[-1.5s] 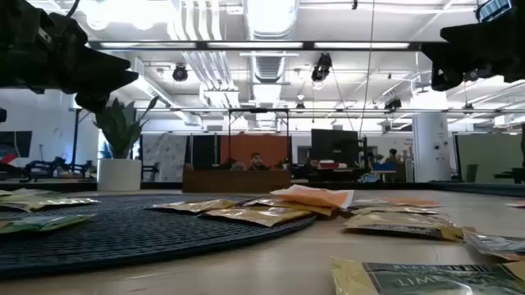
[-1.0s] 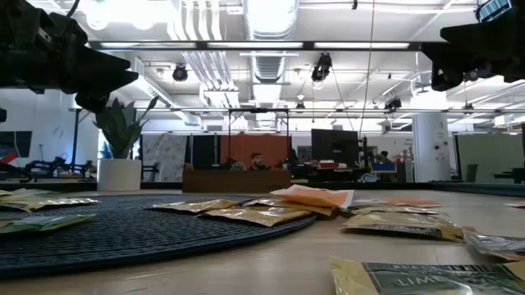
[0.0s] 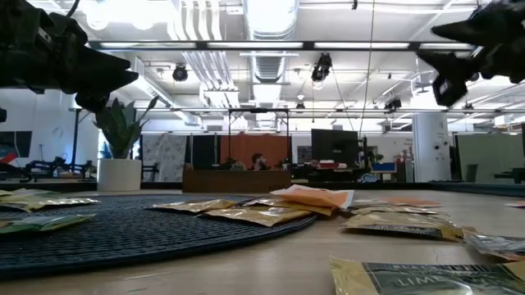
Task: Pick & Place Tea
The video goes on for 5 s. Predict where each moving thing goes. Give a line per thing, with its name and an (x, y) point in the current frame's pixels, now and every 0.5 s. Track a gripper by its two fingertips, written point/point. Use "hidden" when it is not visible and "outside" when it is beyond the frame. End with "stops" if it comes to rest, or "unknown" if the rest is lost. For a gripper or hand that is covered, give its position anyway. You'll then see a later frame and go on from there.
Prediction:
white and orange tea packet: (523, 205) (523, 205) (523, 205) (523, 205) (523, 205) (523, 205) (523, 205) (520, 193) (491, 178) (369, 197) (369, 197)
robot's right gripper: (426, 37)/(414, 57) (401, 63)/(401, 83) (417, 109)/(431, 128) outside/(517, 133) outside outside outside outside (523, 158)/(523, 158) (359, 108)/(359, 108) (364, 132)/(364, 132)

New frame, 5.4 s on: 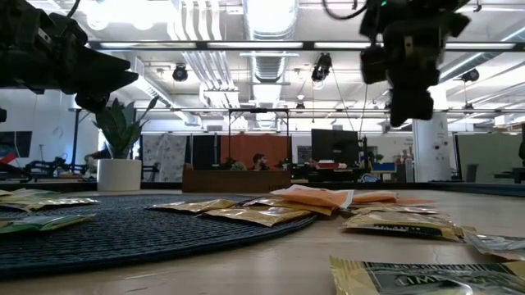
white and orange tea packet: (369, 197) (369, 197) (369, 197) (369, 197) (368, 197) (366, 196) (363, 195) (358, 192) (356, 191) (361, 197) (363, 197)
orange tea packet: (402, 202) (402, 202) (402, 202) (402, 202) (398, 201) (392, 201) (385, 200) (374, 199) stops
robot's left gripper: (138, 86)/(131, 77) (137, 43)/(131, 23) (148, 76)/(147, 59) (208, 89)/(213, 74) (286, 131)/(293, 117) (310, 168)/(318, 154) (336, 198)/(345, 183) (328, 208)/(338, 196) (331, 205)/(341, 194) (315, 179)/(326, 171) (314, 198)/(325, 190)
robot's right gripper: (396, 122)/(396, 123) (393, 121)/(403, 135) (397, 157)/(412, 168) (387, 165)/(405, 179) (382, 185)/(400, 197) (369, 181)/(384, 192) (362, 188)/(377, 200) (353, 186)/(363, 194) (353, 187)/(357, 191) (338, 160)/(338, 160) (349, 173)/(359, 181)

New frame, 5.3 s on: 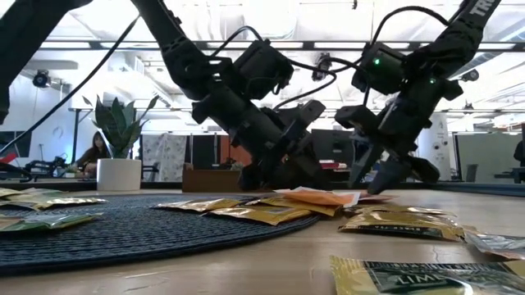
white and orange tea packet: (364, 197) (349, 193) (341, 183) (303, 156) (273, 132) (265, 152) (265, 163) (269, 167) (271, 170) stops
robot's left gripper: (318, 202)/(329, 193) (317, 203)/(329, 194) (317, 202)/(328, 194) (275, 124)/(287, 116) (228, 74)/(238, 65) (218, 76)/(228, 65) (215, 76)/(226, 65) stops
robot's right gripper: (352, 192)/(368, 202) (347, 193)/(356, 201) (331, 176)/(331, 176) (298, 139)/(298, 139) (270, 120)/(270, 120) (262, 144)/(262, 144) (262, 153)/(262, 153) (267, 158)/(267, 159) (271, 157)/(273, 158) (269, 143)/(270, 143) (264, 153)/(268, 155)

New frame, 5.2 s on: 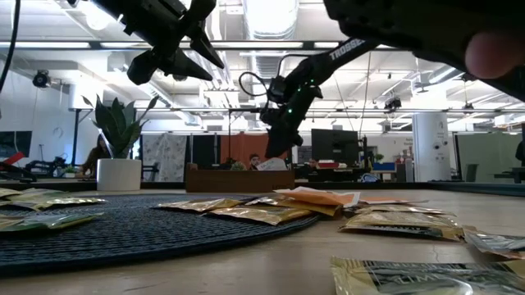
white and orange tea packet: (273, 172) (274, 173) (275, 173) (275, 173) (275, 173) (275, 173) (275, 172) (271, 156) (275, 154) (276, 159) (276, 164)
robot's right gripper: (265, 157)/(269, 160) (269, 158)/(273, 161) (272, 158)/(276, 162) (271, 156)/(275, 160) (270, 157)/(274, 162) (271, 159)/(274, 164) (271, 161)/(271, 161) (266, 140)/(266, 140) (274, 139)/(274, 139) (272, 146)/(272, 146) (275, 154)/(275, 154)

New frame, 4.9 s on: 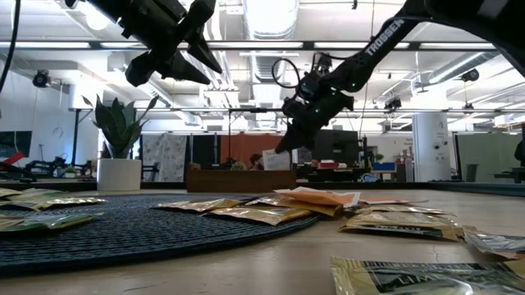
white and orange tea packet: (276, 164) (276, 165) (278, 172) stops
orange tea packet: (377, 200) (377, 200) (377, 200) (377, 200) (377, 200) (377, 200) (377, 200) (377, 200) (374, 200) (344, 197) (332, 196)
robot's left gripper: (210, 81)/(221, 71) (210, 81)/(221, 71) (210, 81)/(221, 71) (210, 81)/(221, 71) (210, 81)/(221, 71) (214, 81)/(224, 72) (221, 82)/(229, 74) (233, 78)/(239, 68) (232, 79)/(239, 68) (234, 97)/(242, 87) (272, 161)/(282, 147)
robot's right gripper: (275, 152)/(275, 152) (274, 153)/(274, 153) (278, 160)/(278, 160) (279, 153)/(282, 155) (301, 126)/(305, 130) (376, 154)/(381, 159) (417, 174)/(432, 182) (390, 171)/(404, 178) (376, 200)/(387, 205) (337, 191)/(349, 197) (332, 191)/(343, 198)

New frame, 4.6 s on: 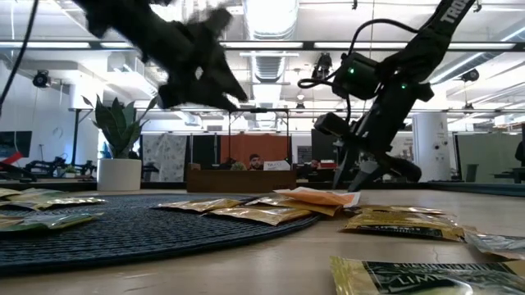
orange tea packet: (336, 197) (330, 196) (324, 195) (318, 194) (312, 191) (305, 188) (282, 135) (256, 39) (261, 29) (263, 24) (265, 24)
robot's left gripper: (238, 115)/(247, 105) (275, 172)/(285, 158) (296, 194)/(307, 181) (287, 199)/(299, 187) (299, 187)/(309, 176) (295, 190)/(295, 190) (275, 126)/(275, 126) (241, 39)/(241, 39) (246, 26)/(246, 26) stops
robot's right gripper: (335, 191)/(347, 198) (330, 190)/(341, 197) (321, 192)/(332, 199) (316, 193)/(327, 201) (310, 188)/(320, 197) (302, 172)/(311, 181) (298, 118)/(305, 129) (299, 67)/(302, 80) (282, 48)/(283, 61) (258, 32)/(259, 46) (258, 43)/(258, 56)

